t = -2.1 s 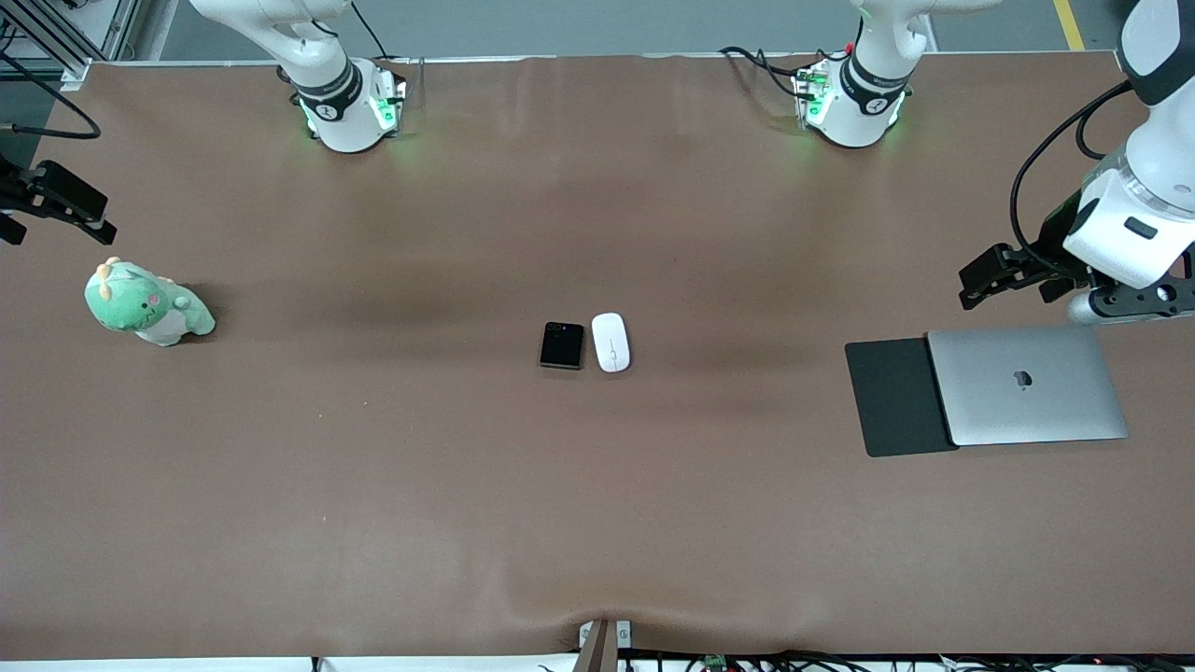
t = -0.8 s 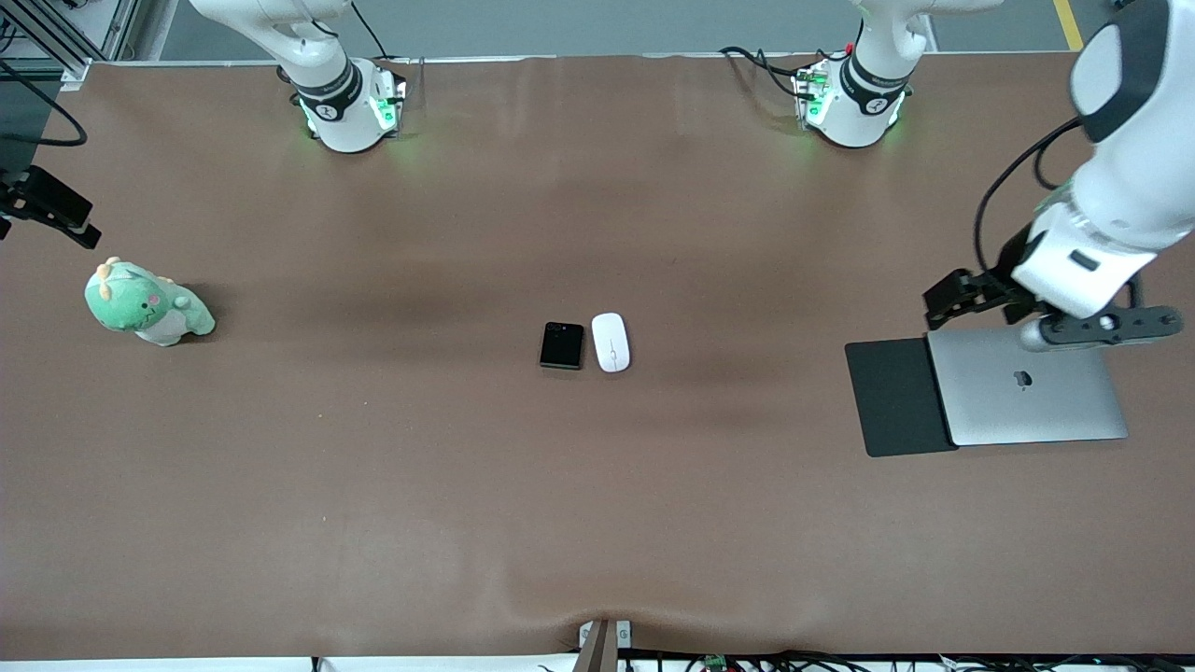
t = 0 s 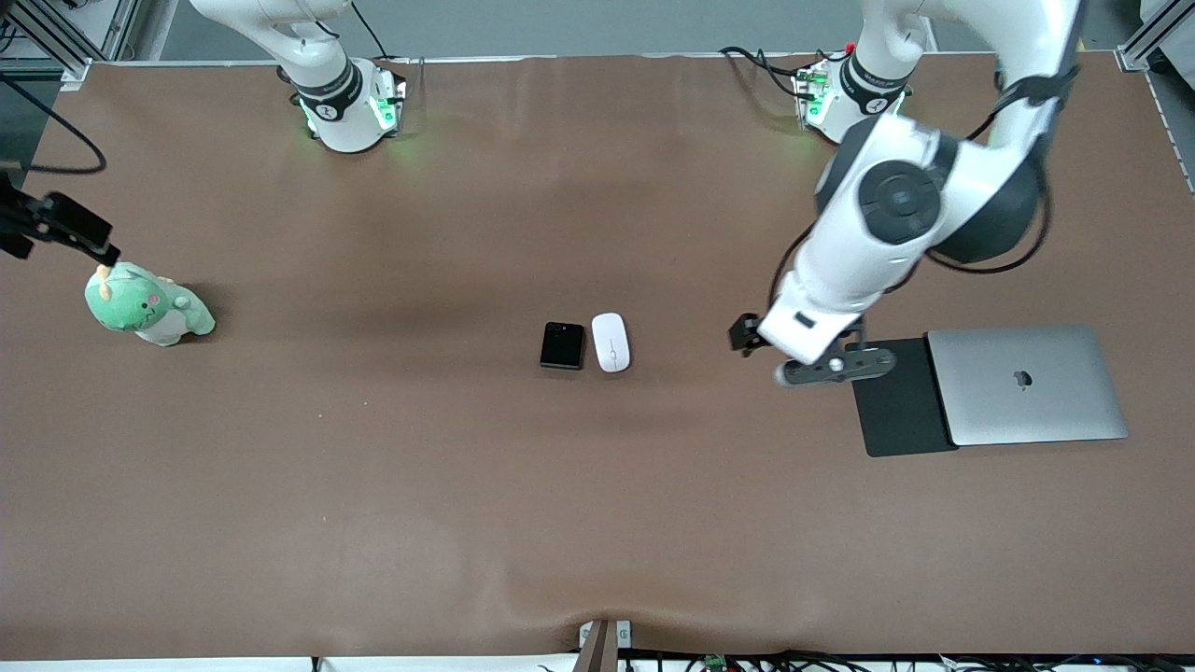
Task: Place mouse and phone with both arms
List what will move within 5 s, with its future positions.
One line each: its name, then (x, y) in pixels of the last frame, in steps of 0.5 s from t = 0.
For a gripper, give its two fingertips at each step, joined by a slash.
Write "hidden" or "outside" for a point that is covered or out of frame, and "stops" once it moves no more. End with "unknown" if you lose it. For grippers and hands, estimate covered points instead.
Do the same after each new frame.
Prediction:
robot's left gripper: (743, 351)/(804, 343) (657, 366)/(712, 360) (597, 367)/(647, 364) (585, 356)/(633, 352) (586, 355)/(633, 350) (592, 355)/(629, 351) (601, 358)/(631, 354) (633, 375)/(665, 369) (653, 389)/(686, 382) (665, 402)/(699, 395) (751, 446)/(785, 434)
robot's right gripper: (35, 254)/(115, 262) (126, 292)/(199, 291) (185, 333)/(252, 329) (290, 350)/(352, 340) (313, 356)/(374, 346) (315, 356)/(376, 346) (314, 357)/(376, 346) (356, 356)/(418, 347) (511, 351)/(565, 346) (525, 362)/(573, 358) (543, 341)/(590, 339)

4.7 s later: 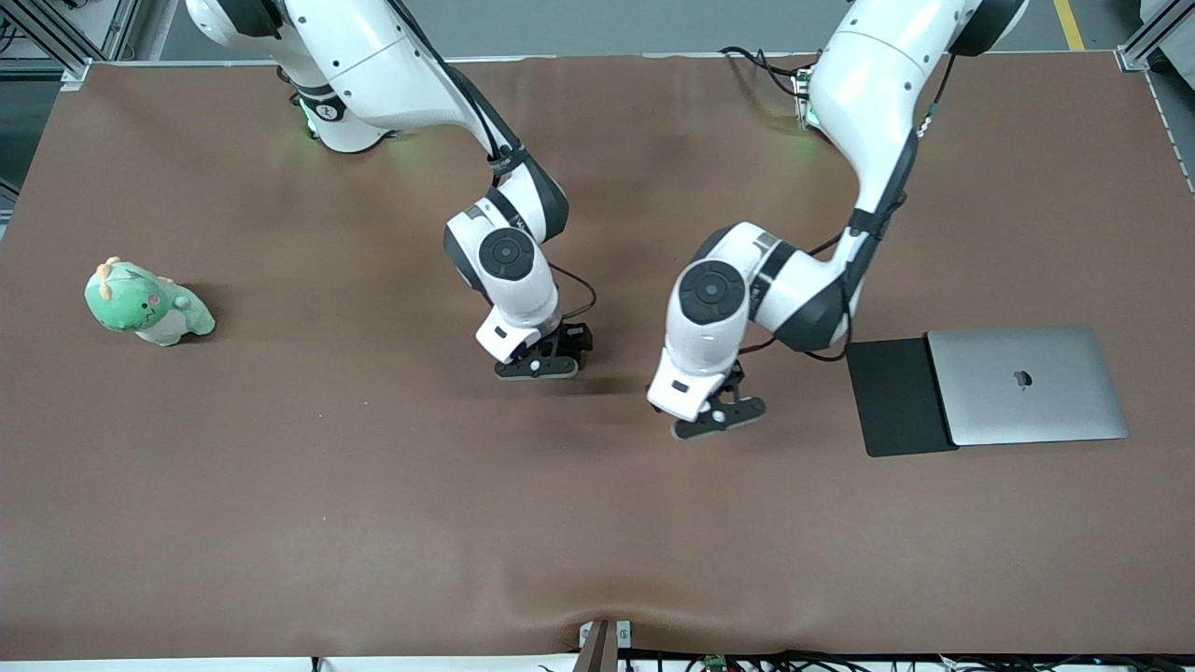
white computer mouse: hidden (818, 441) (835, 436) (862, 428) (881, 415) (875, 404) (884, 402) (893, 399) stops
small black phone: (562, 345) (562, 345) (562, 345) (562, 345) (558, 351) (510, 366) (398, 376) (285, 386) (222, 382) (235, 358) (242, 346)
robot's left gripper: (672, 408)/(706, 398) (795, 461)/(831, 450) (815, 455)/(851, 449) (855, 446)/(888, 446) (864, 430)/(897, 431) (872, 413)/(904, 416) (879, 409)/(919, 412) (888, 422)/(943, 426) (913, 399)/(977, 402) (903, 320)/(970, 323) (944, 314)/(1015, 312)
robot's right gripper: (527, 358)/(576, 355) (544, 338)/(591, 336) (537, 340)/(584, 339) (542, 340)/(588, 339) (540, 346)/(579, 347) (493, 365)/(536, 372) (349, 392)/(398, 398) (237, 400)/(284, 403) (183, 370)/(227, 369) (201, 350)/(242, 348) (233, 344)/(273, 342)

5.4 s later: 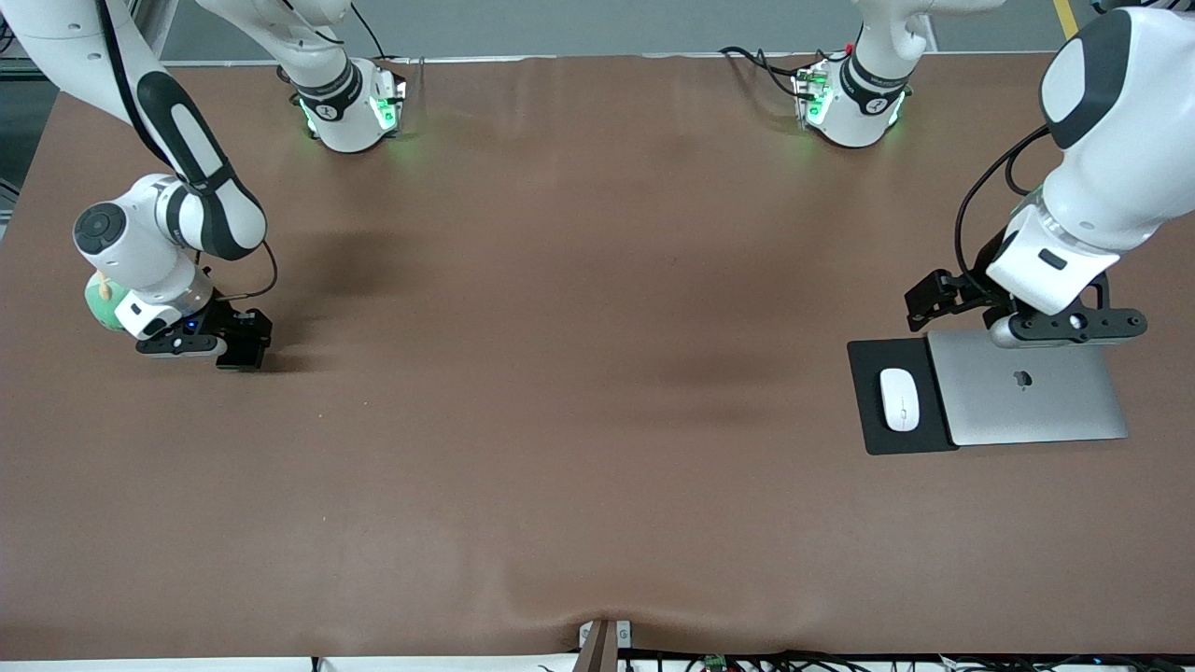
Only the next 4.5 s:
robot's left gripper: (914, 325)/(983, 323) (895, 309)/(964, 306) (898, 297)/(968, 294) (912, 297)/(984, 294) (926, 299)/(999, 297) stops
robot's right gripper: (223, 344)/(263, 342) (223, 342)/(262, 340) (216, 345)/(263, 343) (152, 350)/(208, 346) (103, 320)/(169, 324) (48, 277)/(127, 286) (28, 264)/(103, 274) (34, 263)/(108, 272) (36, 245)/(113, 254) (30, 244)/(112, 254)

